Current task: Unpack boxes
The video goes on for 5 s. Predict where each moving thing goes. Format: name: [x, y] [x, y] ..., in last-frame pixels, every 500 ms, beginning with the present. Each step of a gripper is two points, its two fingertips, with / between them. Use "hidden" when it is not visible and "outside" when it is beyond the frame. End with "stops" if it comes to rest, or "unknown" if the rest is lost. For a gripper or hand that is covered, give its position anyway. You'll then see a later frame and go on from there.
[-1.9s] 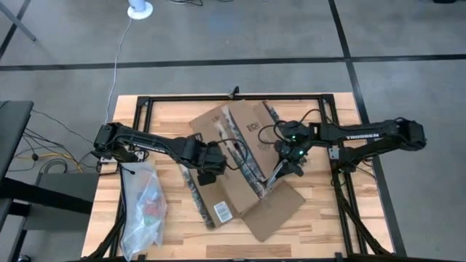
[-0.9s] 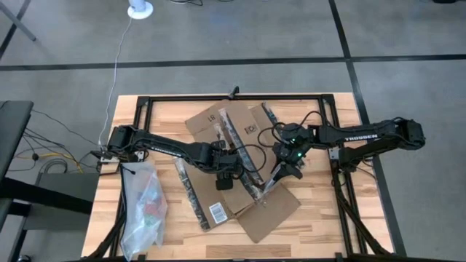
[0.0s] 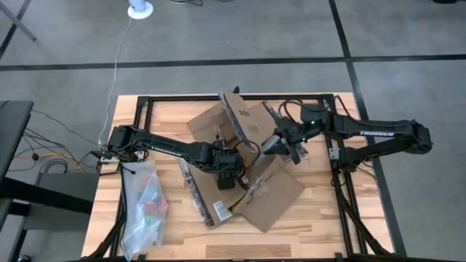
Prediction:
cardboard box: [238, 159] [229, 159] [226, 163] [224, 167] stops
silver utility knife: [266, 147] [265, 150] [262, 139] [260, 128] [255, 130] [249, 132] [241, 130] [234, 129] [229, 129] [229, 136] [229, 137]
left gripper: [248, 185]/[245, 187] [237, 177]/[234, 180] [234, 149]/[233, 157] [230, 121]/[233, 133] [237, 126]/[240, 139] [242, 130]/[244, 143] [234, 130]/[236, 140] [227, 130]/[228, 137] [222, 130]/[223, 135] [222, 136]/[223, 141] [222, 136]/[223, 142]
right gripper: [264, 146]/[265, 153] [261, 148]/[264, 155] [259, 135]/[261, 144] [257, 122]/[258, 132] [251, 125]/[253, 135] [247, 127]/[248, 136] [247, 124]/[249, 134] [248, 121]/[249, 132] [248, 119]/[250, 131] [245, 128]/[245, 143] [227, 132]/[229, 147]

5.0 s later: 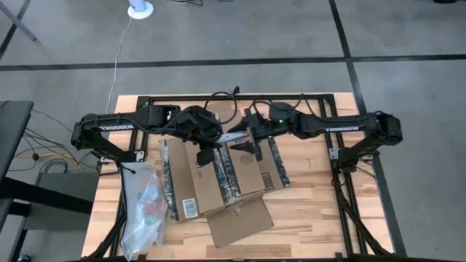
silver utility knife: [229, 137] [230, 137] [230, 138] [228, 135] [227, 130] [225, 124] [225, 127] [226, 127] [226, 128] [226, 131] [229, 138]
left gripper: [222, 136]/[223, 142] [223, 137]/[223, 142] [223, 137]/[224, 142] [220, 133]/[221, 140] [218, 129]/[220, 136] [216, 124]/[217, 130] [217, 126]/[218, 132] [217, 127]/[218, 133] [216, 124]/[218, 135] [216, 124]/[216, 134] [222, 143]/[221, 151]
right gripper: [227, 132]/[229, 147] [226, 130]/[228, 145] [226, 130]/[227, 145] [227, 131]/[228, 147] [227, 128]/[227, 144] [226, 127]/[227, 143] [224, 119]/[227, 134] [225, 124]/[226, 132] [225, 125]/[226, 132] [225, 128]/[226, 135] [226, 135]/[227, 143]

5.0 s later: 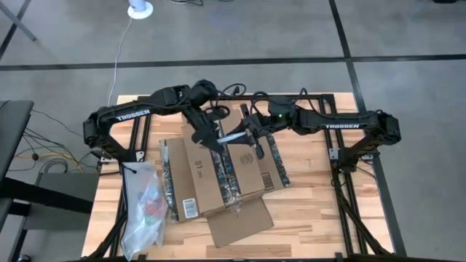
silver utility knife: [229, 138] [230, 139] [229, 138] [227, 134] [227, 128] [227, 115] [227, 107] [227, 102] [229, 109] stops
left gripper: [222, 143]/[221, 151] [222, 144]/[221, 153] [221, 143]/[220, 152] [219, 138]/[219, 146] [219, 130]/[219, 138] [220, 119]/[220, 125] [221, 109]/[221, 115] [221, 103]/[221, 109] [221, 109]/[222, 115] stops
right gripper: [226, 135]/[227, 143] [226, 136]/[227, 143] [227, 135]/[228, 143] [227, 131]/[227, 138] [228, 124]/[228, 131] [230, 110]/[230, 116] [231, 108]/[230, 116] [232, 109]/[230, 118] [232, 106]/[232, 116] [232, 106]/[232, 115] [229, 107]/[228, 116]

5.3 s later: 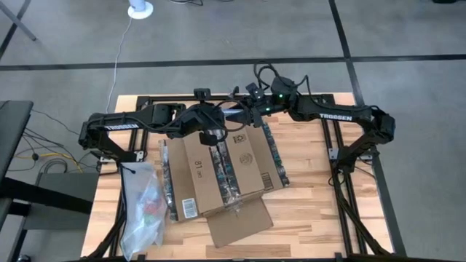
silver utility knife: [230, 112] [230, 111] [230, 110] [230, 109] [236, 105] [268, 95] [263, 113] [263, 116] [257, 122] [254, 119] [247, 122]
left gripper: [222, 111]/[223, 117] [222, 111]/[223, 117] [222, 110]/[223, 116] [222, 109]/[223, 116] [218, 111]/[222, 127] [212, 125]/[219, 143] [231, 125]/[236, 137] [245, 116]/[249, 128] [251, 124]/[253, 137] [248, 122]/[250, 135] [240, 125]/[242, 135]
right gripper: [226, 109]/[225, 118] [226, 108]/[225, 118] [225, 108]/[225, 114] [225, 107]/[225, 114] [234, 102]/[235, 109] [267, 91]/[268, 99] [262, 109]/[263, 118] [259, 113]/[261, 122] [254, 119]/[256, 127] [250, 116]/[253, 124] [249, 116]/[253, 126]

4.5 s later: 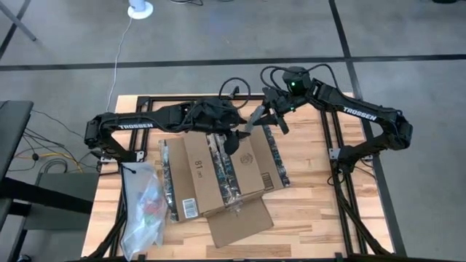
silver utility knife: [254, 119] [247, 122] [241, 125] [235, 127] [235, 128] stops
left gripper: [248, 122]/[250, 135] [240, 125]/[242, 135] [232, 127]/[233, 135] [226, 130]/[226, 135] [226, 130]/[226, 135] [226, 131]/[226, 136] stops
right gripper: [250, 116]/[253, 124] [249, 116]/[253, 126] [248, 116]/[252, 128] [246, 116]/[250, 130] [240, 120]/[243, 134] [234, 124]/[237, 138] [231, 126]/[234, 138] stops

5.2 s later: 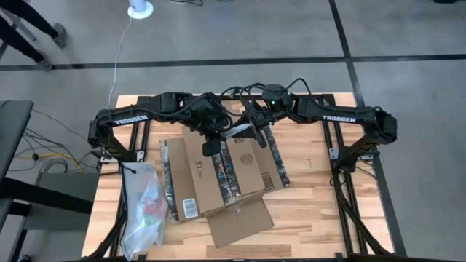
cardboard box: [224, 167] [224, 167] [224, 167] [224, 167] [224, 166] [224, 164] [225, 164] [229, 169] [228, 169] [227, 170] [235, 174]
silver utility knife: [234, 131] [249, 135] [264, 140] [274, 145] [275, 151] [276, 157] [276, 163] [271, 178] [266, 189] [262, 194] [260, 197]
left gripper: [226, 132]/[225, 140] [223, 137]/[221, 146] [221, 142]/[216, 153] [222, 145]/[217, 156] [230, 146]/[226, 153] [238, 146]/[235, 151] [243, 138]/[240, 141] [238, 138]/[235, 141] [224, 183]/[221, 187] [209, 204]/[207, 208] [206, 214]/[204, 218]
right gripper: [231, 127]/[232, 137] [246, 132]/[248, 141] [261, 137]/[264, 145] [271, 143]/[274, 149] [273, 149]/[275, 156] [274, 155]/[277, 162] [274, 161]/[277, 168] [271, 175]/[273, 182] [269, 186]/[270, 192] [266, 190]/[268, 197] [265, 193]/[267, 200]

